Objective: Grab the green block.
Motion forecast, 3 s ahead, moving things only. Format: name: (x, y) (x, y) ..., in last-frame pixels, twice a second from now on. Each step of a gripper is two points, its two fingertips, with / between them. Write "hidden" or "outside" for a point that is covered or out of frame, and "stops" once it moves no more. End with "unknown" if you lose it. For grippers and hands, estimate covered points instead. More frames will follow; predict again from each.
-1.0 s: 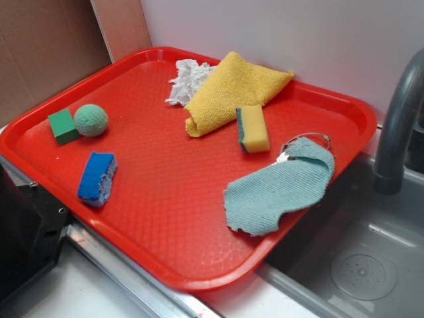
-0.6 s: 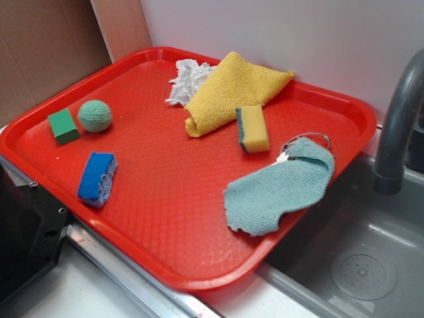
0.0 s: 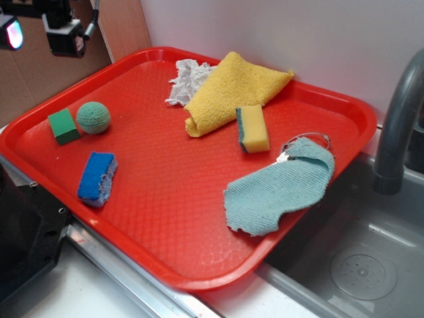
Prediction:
green block: (64, 127) (64, 127) (64, 127) (64, 127) (62, 121) (73, 72) (83, 22)
green ball: (93, 118) (93, 119) (91, 119) (91, 119) (93, 116) (103, 128) (113, 139)
robot's right gripper: (18, 38)/(68, 48) (16, 80)/(66, 65) (56, 102)/(100, 85) (41, 114)/(87, 99) (52, 127)/(95, 117) (62, 119)/(86, 115) (97, 34)/(121, 37)

